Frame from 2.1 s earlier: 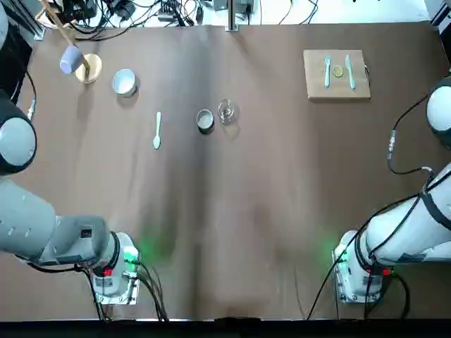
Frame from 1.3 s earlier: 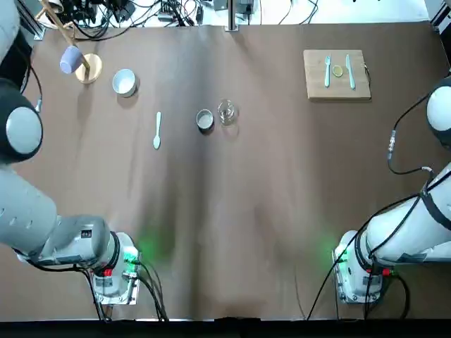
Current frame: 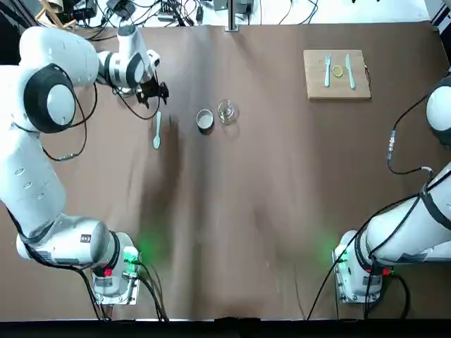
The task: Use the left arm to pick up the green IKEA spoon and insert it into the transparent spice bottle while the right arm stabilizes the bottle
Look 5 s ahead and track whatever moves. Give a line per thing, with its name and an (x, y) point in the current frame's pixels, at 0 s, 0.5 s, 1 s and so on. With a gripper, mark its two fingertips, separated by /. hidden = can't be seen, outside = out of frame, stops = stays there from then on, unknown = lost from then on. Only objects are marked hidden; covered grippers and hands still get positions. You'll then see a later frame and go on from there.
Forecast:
light green plastic spoon: (157, 132) (157, 132) (157, 132) (158, 116) (159, 97) (161, 81) (166, 79) (167, 81) (166, 79) (178, 77) (190, 76)
left gripper: (148, 108)/(166, 104) (151, 114)/(164, 111) (155, 120)/(162, 119) (157, 104)/(163, 103) (158, 85)/(164, 84) (161, 68)/(166, 68) (167, 64)/(172, 64) (169, 67)/(174, 66) (171, 65)/(176, 65) (183, 65)/(187, 63) (194, 65)/(197, 62)
right gripper: (354, 1)/(378, 1) (353, 2)/(377, 1) (353, 3)/(377, 2) (352, 4)/(377, 2) (352, 4)/(376, 3) (348, 6)/(373, 4) (335, 13)/(358, 12) (318, 24)/(338, 26) (289, 40)/(305, 51) (276, 53)/(288, 65) (264, 65)/(271, 79)

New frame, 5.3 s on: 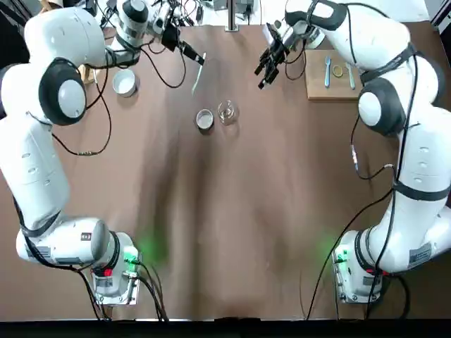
light green plastic spoon: (198, 75) (210, 78) (218, 82) (222, 87) (223, 93) (224, 98) (224, 101) (224, 103) (222, 102) (219, 106) (219, 106)
left gripper: (202, 65)/(204, 61) (211, 69)/(213, 65) (216, 74)/(218, 68) (219, 79)/(221, 73) (220, 85)/(222, 80) (222, 90)/(223, 86) (222, 94)/(223, 89) (222, 96)/(223, 92) (220, 101)/(225, 89) (216, 103)/(223, 84) (197, 79)/(203, 65)
right gripper: (255, 74)/(260, 89) (241, 91)/(247, 108) (236, 99)/(240, 117) (232, 105)/(235, 124) (229, 107)/(231, 125) (228, 108)/(229, 126) (228, 108)/(229, 126) (228, 108)/(229, 126) (228, 108)/(229, 126) (228, 106)/(229, 127) (231, 104)/(233, 123)

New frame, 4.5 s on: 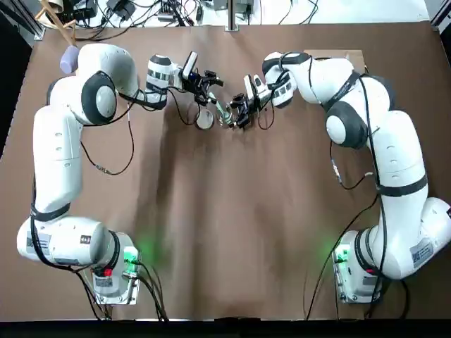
left gripper: (216, 104)/(223, 84) (196, 77)/(201, 64) (176, 50)/(179, 44) (150, 39)/(154, 35) outside outside outside outside outside outside outside
right gripper: (228, 106)/(229, 127) (231, 104)/(233, 123) (234, 101)/(238, 119) (242, 96)/(246, 112) (252, 84)/(257, 96) (265, 66)/(271, 73) (279, 47)/(288, 48) (296, 22)/(311, 19) outside outside (359, 8)/(385, 7)

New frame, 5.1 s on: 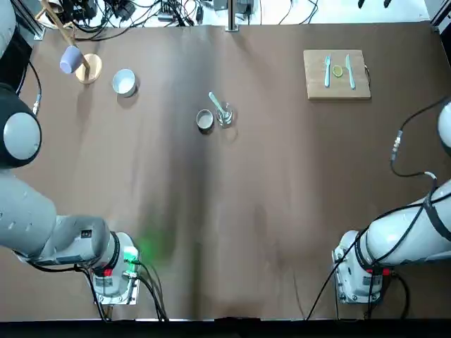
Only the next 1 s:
right gripper: (359, 8)/(385, 7) (362, 17)/(388, 16) (380, 16)/(407, 18)

